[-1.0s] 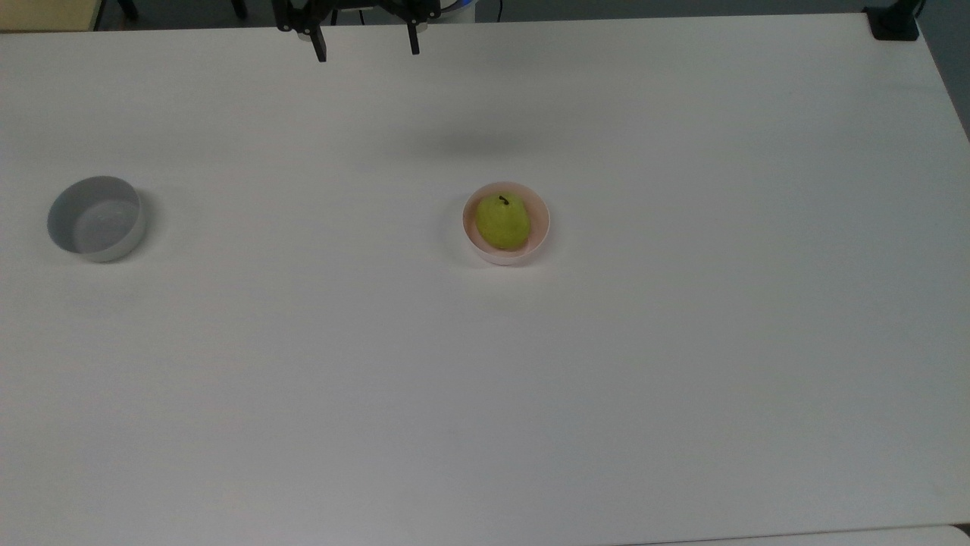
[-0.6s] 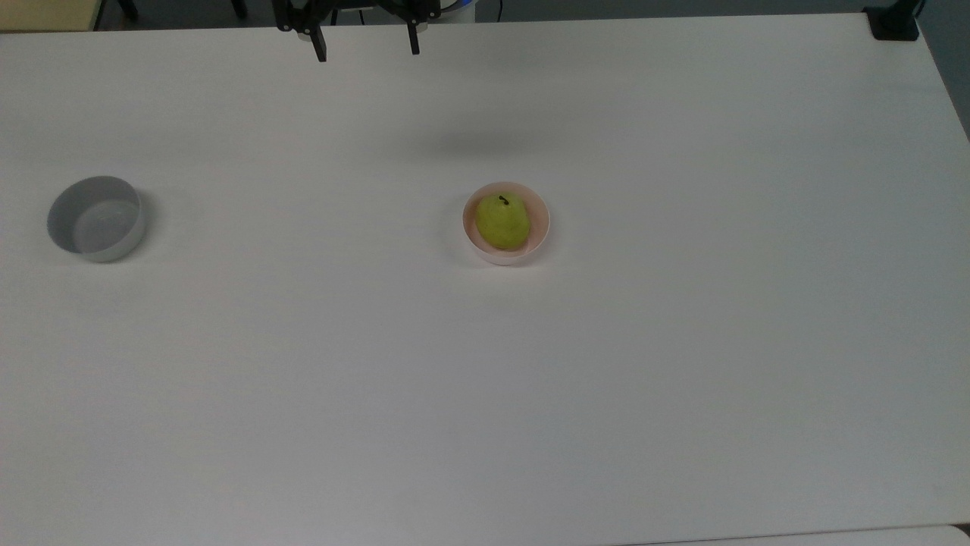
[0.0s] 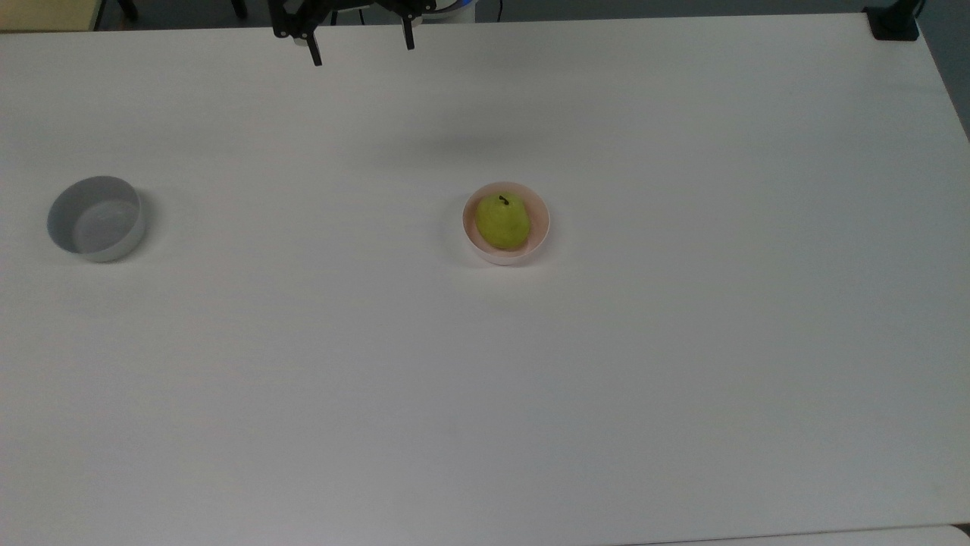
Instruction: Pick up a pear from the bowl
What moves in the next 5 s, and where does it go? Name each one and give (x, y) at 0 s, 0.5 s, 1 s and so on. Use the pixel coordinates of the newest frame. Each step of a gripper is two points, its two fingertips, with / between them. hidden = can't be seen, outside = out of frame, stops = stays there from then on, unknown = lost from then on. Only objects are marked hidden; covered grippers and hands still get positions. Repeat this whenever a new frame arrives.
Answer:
green pear: (503, 221) (503, 221) (503, 221) (503, 221) (503, 221) (507, 224) (508, 223) (493, 180) (456, 109) (386, 65) (270, 58)
gripper: (323, 58)/(409, 44) (363, 66)/(442, 43) (418, 118)/(491, 94) (453, 166)/(523, 143) (471, 204)/(535, 181) (491, 224)/(539, 206) (496, 226)/(536, 211) (480, 184)/(524, 168) (434, 109)/(484, 94) (373, 61)/(430, 49) (237, 51)/(294, 38)

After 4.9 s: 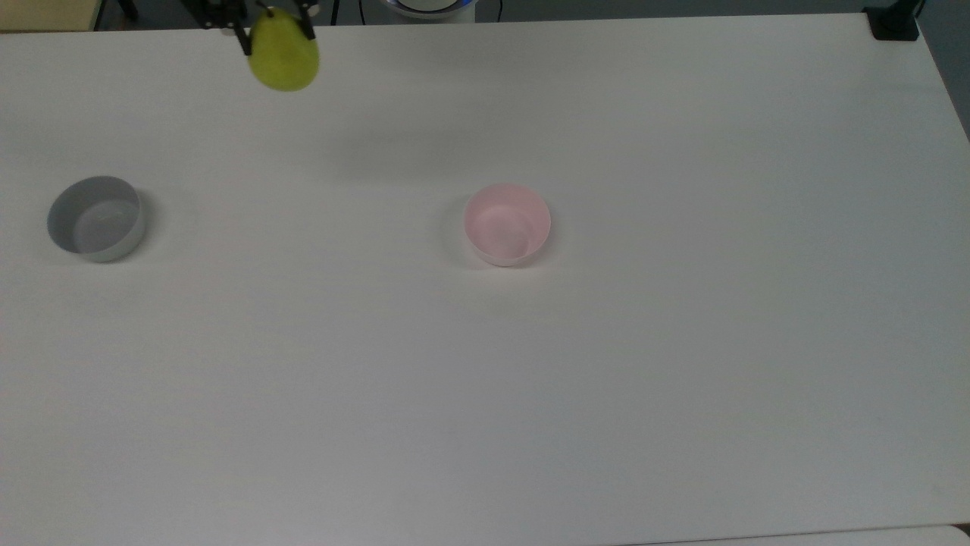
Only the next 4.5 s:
green pear: (283, 50) (212, 92) (188, 144) (213, 206) (232, 221) stops
gripper: (254, 47)/(311, 33) (176, 88)/(231, 77) (157, 140)/(206, 131) (188, 200)/(232, 193) (209, 218)/(251, 210) (190, 205)/(257, 193) (149, 87)/(224, 85) (211, 21)/(292, 30) (266, 20)/(354, 22) (302, 44)/(389, 38)

